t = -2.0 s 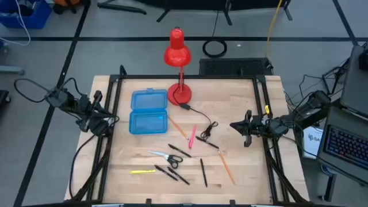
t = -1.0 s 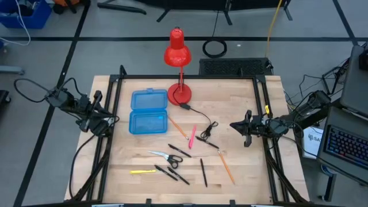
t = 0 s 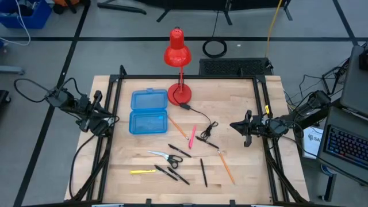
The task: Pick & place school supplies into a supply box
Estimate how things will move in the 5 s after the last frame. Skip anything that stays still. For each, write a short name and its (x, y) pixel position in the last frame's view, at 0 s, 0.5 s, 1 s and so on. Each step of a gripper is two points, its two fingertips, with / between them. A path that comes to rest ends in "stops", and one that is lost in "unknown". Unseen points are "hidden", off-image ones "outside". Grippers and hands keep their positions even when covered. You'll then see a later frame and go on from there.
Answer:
robot's left gripper: (114, 114)/(113, 116) (114, 114)/(113, 116) (114, 114)/(113, 116) (114, 114)/(113, 116) (114, 114)/(113, 116) (114, 114)/(113, 116) (111, 110)/(110, 112) (107, 100)/(107, 102) (123, 115)/(122, 116) (138, 118)/(138, 119) (142, 124)/(142, 125)
robot's right gripper: (229, 125)/(229, 125) (229, 125)/(229, 125) (229, 125)/(229, 125) (230, 125)/(230, 125) (232, 119)/(232, 119) (231, 112)/(231, 112) (232, 106)/(232, 106) (228, 111)/(228, 111) (223, 123)/(223, 123) (219, 131)/(219, 131) (212, 148)/(212, 145)

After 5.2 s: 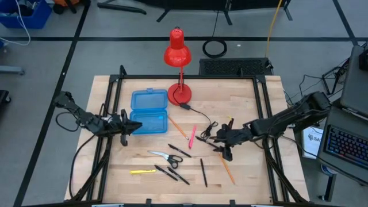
black pen: (207, 142) (207, 142) (207, 142) (207, 143) (206, 145) (206, 146) (204, 146) (199, 144) (192, 138) (185, 132) (170, 129)
robot's right gripper: (213, 150)/(213, 143) (212, 149)/(213, 141) (211, 149)/(212, 142) (209, 150)/(210, 143) (210, 148)/(210, 146) (208, 147)/(208, 147) (206, 147)/(206, 147) (201, 146)/(201, 146) (194, 143)/(194, 142) (186, 132)/(187, 132) (171, 130)/(171, 129)

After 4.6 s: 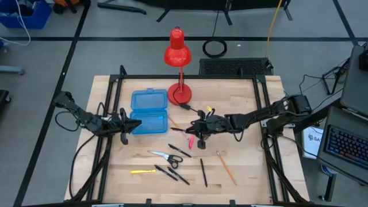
black pen: (183, 131) (166, 128) (156, 122) (155, 122) (154, 122) (153, 122) (153, 121) (151, 126) stops
robot's right gripper: (185, 132)/(185, 131) (168, 129)/(168, 128) (159, 123)/(159, 123) (157, 123)/(157, 122) (157, 123)/(157, 123) (156, 122)/(156, 122) (156, 122)/(156, 121) (156, 123)/(156, 120) (158, 129)/(157, 126) (175, 140)/(175, 138) (195, 150)/(195, 148)

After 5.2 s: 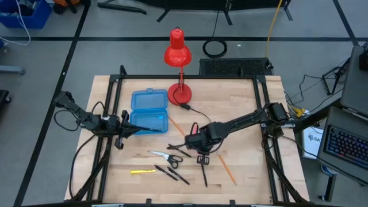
orange pencil: (227, 168) (227, 168) (227, 168) (227, 168) (227, 168) (227, 169) (226, 169) (224, 165) (222, 162) (220, 159) (217, 152)
robot's right gripper: (202, 151)/(202, 149) (216, 155)/(217, 153) (226, 159)/(227, 156) (228, 169)/(235, 161) (225, 169)/(230, 163) (224, 171)/(228, 166) (224, 171)/(226, 169) (225, 169)/(226, 169) (221, 163)/(221, 163) (219, 159)/(219, 159) (217, 156)/(217, 156)

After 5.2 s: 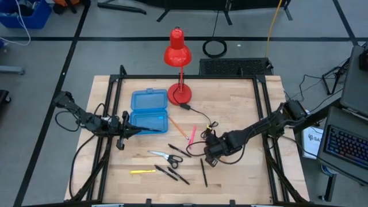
orange pencil: (215, 148) (203, 139) (191, 130) (180, 123) (173, 122) (167, 122) (162, 123) (157, 125) (153, 127) stops
robot's right gripper: (213, 152)/(213, 152) (196, 142)/(196, 142) (182, 129)/(182, 129) (170, 123)/(170, 123) (160, 119)/(160, 119) (155, 121)/(155, 121) (157, 123)/(157, 122) (158, 121)/(159, 119) (160, 124)/(160, 122) (165, 126)/(165, 124) (172, 129)/(172, 129)

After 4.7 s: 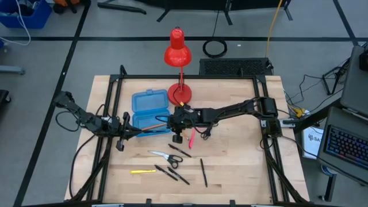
robot's right gripper: (166, 127)/(166, 126) (176, 131)/(176, 131) (190, 143)/(190, 143) (203, 157)/(204, 155) (202, 168)/(206, 164) (202, 171)/(207, 167) (199, 169)/(205, 165) (199, 169)/(204, 166) (196, 171)/(201, 168) stops

